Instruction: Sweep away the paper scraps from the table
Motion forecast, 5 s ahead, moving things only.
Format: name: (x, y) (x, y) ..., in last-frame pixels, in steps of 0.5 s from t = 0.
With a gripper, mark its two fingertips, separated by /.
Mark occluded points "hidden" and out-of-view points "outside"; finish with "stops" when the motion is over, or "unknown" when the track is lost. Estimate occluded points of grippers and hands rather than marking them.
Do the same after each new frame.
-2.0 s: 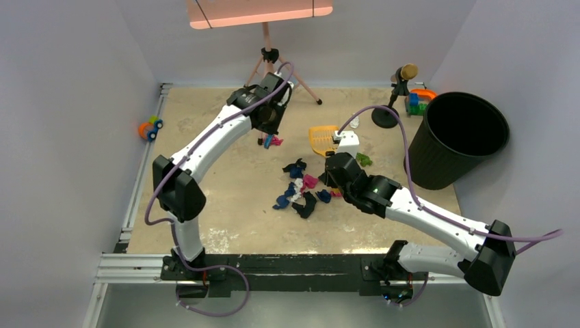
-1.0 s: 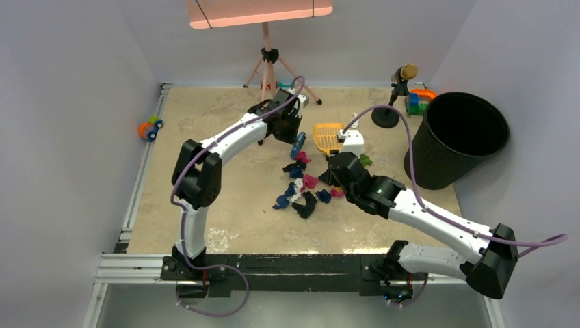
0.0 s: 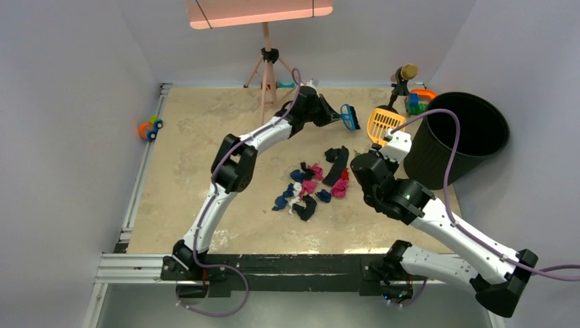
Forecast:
blue hand brush: (348, 117) (327, 126) (321, 124) (336, 133) (323, 135) (353, 144) (329, 161) (343, 148) (338, 171) (320, 171) (303, 151)
yellow slotted scoop: (383, 132) (384, 132) (384, 131) (383, 133) (381, 134) (381, 134) (376, 138) (365, 147) (357, 155) (350, 163) (341, 185)
green paper scrap: (361, 158) (361, 158) (361, 158) (361, 158) (361, 158) (359, 157) (325, 164) (324, 166) hidden hidden hidden
red paper scrap: (345, 175) (345, 175) (345, 175) (345, 175) (345, 175) (345, 175) (340, 177) (339, 178) hidden (315, 174) (315, 174)
white paper scrap: hidden hidden (326, 130) hidden hidden hidden hidden (305, 143) hidden hidden hidden
pink paper scrap: (316, 170) (316, 170) (316, 170) (316, 170) (316, 170) (316, 170) (309, 171) (305, 172) (303, 172) (293, 166) (288, 163)
pink paper scrap: (309, 187) (309, 187) (309, 187) (309, 187) (309, 187) (309, 187) (307, 185) (306, 185) (304, 184) (296, 180) (292, 178)
pink paper scrap: (339, 188) (339, 188) (339, 188) (339, 188) (339, 188) (339, 188) (339, 188) (339, 188) (329, 187) (312, 183) (306, 181)
long black paper scrap: (336, 165) (336, 165) (336, 165) (336, 165) (336, 165) (336, 165) (320, 175) (315, 172) (314, 174) (304, 169) (299, 163)
dark blue paper scrap: (297, 176) (297, 176) (297, 176) (297, 176) (297, 176) (297, 176) (292, 176) (283, 177) stops
dark blue paper scrap: (324, 196) (324, 196) (324, 196) (324, 196) (324, 196) (324, 196) (323, 198) (323, 198) (319, 198) (311, 197) (307, 197)
small black paper scrap: (306, 169) (306, 169) (306, 169) (306, 169) (306, 169) (306, 169) (300, 168) (293, 168) (291, 168) (281, 162) (275, 159)
robot's left gripper: (340, 117)/(341, 117) (326, 126)/(327, 125) (312, 125)/(313, 125) (328, 133)/(328, 133) (314, 137)/(315, 136) (360, 138)/(360, 138) (322, 155)/(323, 155) (327, 146)/(328, 146) (340, 175)/(341, 174) (310, 167)/(311, 167) (291, 137)/(292, 137)
robot's right gripper: (371, 156)/(379, 159) (373, 156)/(380, 159) (372, 156)/(379, 159) (370, 157)/(378, 160) (368, 157)/(375, 160) (368, 157)/(376, 160) (367, 161)/(374, 163) (360, 169)/(368, 170) (358, 175)/(365, 176) (351, 180)/(359, 179) (339, 199)/(346, 197)

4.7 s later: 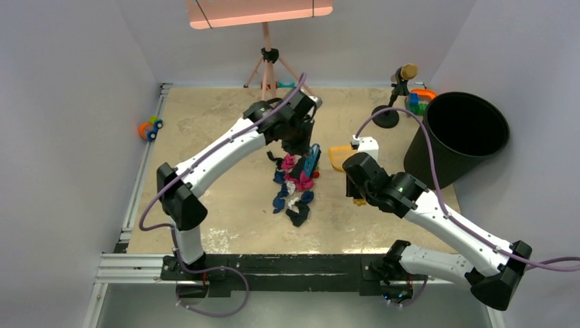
blue hand brush: (312, 160) (296, 143) (282, 127) (286, 133) (289, 149) (287, 162) (282, 167) (274, 164) (260, 161) (242, 161) (249, 167)
yellow slotted scoop: (346, 168) (337, 201) (327, 231) (321, 233) (310, 218) (300, 202) (295, 195) (294, 192) (298, 188) (302, 184) (337, 151)
red paper scrap: (315, 174) (315, 174) (315, 174) (315, 174) (317, 172) (322, 168) (324, 167) (326, 167) hidden hidden hidden
pink paper scrap: (288, 163) (288, 163) (288, 163) (288, 163) (288, 166) (288, 173) (285, 180) (281, 188) (284, 182) (288, 173) (326, 135)
pink paper scrap: (292, 178) (292, 178) (292, 178) (292, 178) (294, 177) (297, 175) hidden (284, 191) (289, 186) (295, 177) (334, 141)
pink paper scrap: (305, 181) (306, 180) (306, 179) (306, 179) (308, 176) (312, 169) (313, 169) (311, 167) hidden hidden hidden
black paper scrap: (298, 214) (298, 214) (298, 214) (297, 213) (289, 207) (286, 199) hidden hidden hidden (285, 178) (322, 142)
long black paper scrap: (299, 165) (300, 162) (300, 159) (300, 159) (300, 160) (299, 163) (296, 165) (289, 169) (292, 164) (295, 157) (337, 120)
twisted blue paper scrap: (280, 199) (280, 199) (280, 199) (280, 199) (277, 196) (271, 192) (266, 190) stops
small white paper scrap: (292, 196) (292, 196) (292, 196) (292, 195) (291, 189) (289, 182) (287, 177) hidden hidden (277, 165) (313, 125)
robot's left gripper: (306, 154)/(307, 155) (288, 125)/(289, 126) (285, 117)/(286, 117) (288, 125)/(288, 126) (290, 143)/(291, 143) (288, 155)/(288, 155) (284, 164)/(284, 164) (273, 159)/(273, 159) (254, 142)/(255, 142) (237, 149)/(238, 149) (243, 163)/(244, 163)
robot's right gripper: (349, 184)/(356, 183) (333, 216)/(339, 213) (339, 246)/(344, 242) (334, 248)/(340, 244) (318, 238)/(324, 234) (310, 222)/(315, 219) (307, 213)/(312, 210) (304, 214)/(310, 211) (302, 211)/(308, 208) (309, 204)/(315, 201) (330, 172)/(338, 171)

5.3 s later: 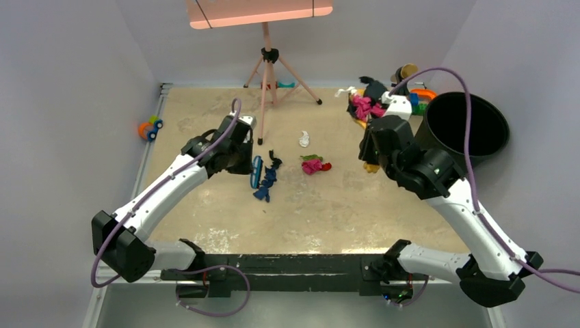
blue hand brush: (256, 171) (260, 171) (265, 170) (266, 169) (263, 167) (259, 165) (257, 163) (257, 163) (256, 162) (272, 151) (290, 139)
yellow slotted scoop: (367, 122) (397, 116) (428, 110) (443, 106) (444, 106) (445, 107) (445, 114) (448, 115) (450, 112) (418, 113) (383, 114)
pink paper scrap: (361, 103) (400, 102) (440, 100) (460, 100) hidden hidden hidden hidden hidden hidden hidden
pink paper scrap: (368, 111) (405, 108) (442, 105) (461, 103) hidden hidden hidden hidden hidden hidden hidden
small white paper scrap: (345, 92) (388, 87) (430, 83) (452, 79) (458, 76) (465, 73) hidden hidden hidden hidden hidden
robot's left gripper: (250, 170)/(251, 170) (261, 176)/(262, 176) (261, 171)/(262, 171) (257, 172)/(258, 172) (253, 169)/(254, 169) (251, 169)/(252, 169) (251, 167)/(251, 167) (249, 168)/(250, 168) (249, 167)/(250, 167) (249, 168)/(249, 168) (264, 145)/(264, 145)
robot's right gripper: (363, 144)/(371, 144) (416, 131)/(424, 135) (431, 126)/(437, 132) (423, 120)/(424, 126) (421, 111)/(420, 117) (422, 117)/(418, 122) (425, 118)/(421, 122) (427, 120)/(423, 123) (428, 118)/(424, 121) (429, 93)/(431, 96) (354, 128)/(359, 129)

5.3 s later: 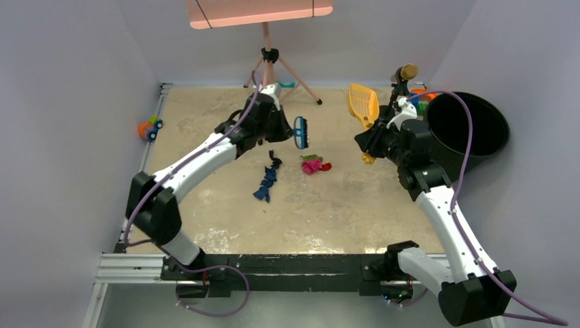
blue hand brush: (300, 132) (316, 139) (319, 146) (323, 154) (308, 163) (293, 167) (277, 141) (269, 134) hidden hidden (270, 166)
yellow slotted scoop: (364, 114) (367, 117) (368, 120) (370, 123) (368, 136) (352, 149) (331, 173) (320, 198) (310, 205) (300, 206) (290, 199)
green paper scrap: (311, 158) (307, 163) (302, 170) (296, 177) (288, 182) (278, 185) (276, 185) (276, 185) (276, 185) (276, 185) (270, 182)
red paper scrap: (326, 167) (325, 167) (323, 167) (321, 168) hidden (296, 172) (295, 172) (295, 172) (295, 172) (295, 172) hidden
white paper scrap: hidden (296, 143) (285, 147) (274, 151) hidden hidden (274, 152) (274, 151) (274, 151) (274, 152) (281, 159)
pink paper scrap: (311, 167) (310, 168) (308, 170) (306, 172) (295, 175) (284, 178) stops
robot's left gripper: (292, 133)/(293, 133) (301, 141)/(301, 140) (271, 158)/(272, 158) (314, 150)/(314, 150) (308, 163)/(309, 163) (284, 164)/(285, 164) (272, 134)/(273, 134) (272, 125)/(272, 125) (273, 134)/(274, 135) (269, 141)/(269, 141) (274, 153)/(275, 154)
robot's right gripper: (357, 137)/(363, 138) (361, 141)/(367, 142) (362, 144)/(368, 145) (362, 147)/(369, 148) (367, 153)/(373, 154) (352, 166)/(358, 166) (336, 189)/(343, 188) (329, 219)/(335, 216) (319, 226)/(325, 223) (310, 224)/(316, 221) (302, 215)/(307, 212)

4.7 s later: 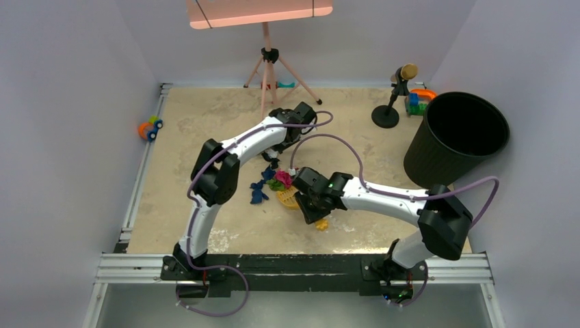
blue hand brush: hidden (270, 166) (272, 177) (270, 165) (246, 153) (225, 165) (235, 169) (243, 164) (246, 163) stops
yellow slotted scoop: (296, 203) (286, 197) (288, 195) (292, 196) (293, 191) (299, 171) (365, 118) (423, 105) (441, 111) (456, 113) (467, 101)
green paper scrap: (275, 184) (267, 180) (268, 195) (267, 194) (268, 188) (273, 163) (342, 96) (409, 80) (446, 93) (474, 105) hidden
white paper scrap: (274, 153) (286, 163) hidden hidden (282, 170) stops
pink paper scrap: (284, 178) (280, 182) (281, 188) (284, 187) (285, 183) (293, 161) (365, 105) (431, 95) hidden hidden hidden
dark blue paper scrap: (268, 174) (266, 172) (271, 185) (271, 185) (272, 180) (281, 155) (354, 93) (423, 82) hidden hidden hidden
small black paper scrap: (271, 160) hidden hidden hidden (292, 174) (301, 152) (376, 99) hidden hidden hidden hidden
robot's left gripper: (271, 145)/(271, 146) (276, 159)/(277, 159) (277, 168)/(277, 168) (273, 157)/(274, 158) (244, 142)/(245, 143) (221, 157)/(222, 157) (230, 168)/(231, 168) (239, 166)/(240, 166) stops
robot's right gripper: (308, 221)/(313, 218) (299, 214)/(305, 211) (298, 210)/(303, 207) (298, 213)/(304, 210) (299, 213)/(304, 209) (304, 194)/(310, 191) (358, 140)/(365, 141) (411, 124)/(418, 128) (438, 127)/(441, 133) (436, 120)/(433, 125) (435, 125)/(431, 128)

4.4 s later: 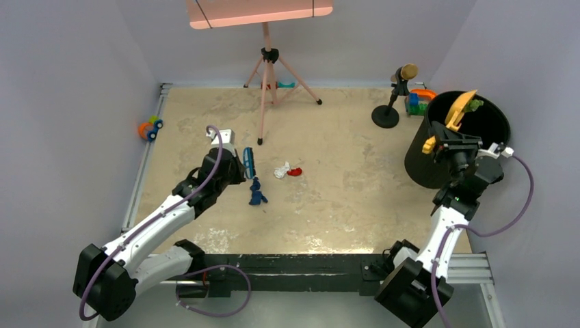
blue hand brush: (248, 162) (248, 162) (248, 161) (251, 160) (282, 156) (295, 166) (263, 164) (253, 154) (247, 153) (250, 159) (252, 163)
yellow slotted scoop: (454, 116) (465, 103) (476, 90) (466, 59) (351, 107) (359, 126) (340, 149) (311, 186) (288, 213) (274, 225) (272, 218)
red paper scrap: (295, 172) (295, 172) (295, 172) (295, 172) (295, 172) (290, 173) (264, 179) stops
white paper scrap: (282, 170) (282, 170) (282, 170) (282, 170) (282, 170) (281, 171) (256, 174) stops
robot's left gripper: (242, 167)/(243, 167) (242, 167)/(243, 167) (242, 165)/(242, 165) (244, 165)/(245, 165) (271, 158)/(271, 158) (288, 163)/(289, 163) (259, 164)/(260, 164) (246, 139)/(247, 140) (249, 149)/(250, 150) (256, 154)/(256, 155) (255, 156)/(256, 157)
robot's right gripper: (434, 123)/(432, 128) (437, 121)/(433, 125) (433, 128)/(429, 132) (435, 82)/(438, 86) (344, 128)/(350, 129) (354, 147)/(361, 148) (336, 165)/(342, 164) (313, 202)/(319, 199) (301, 243)/(306, 239) (290, 249)/(296, 245) (288, 218)/(294, 215)

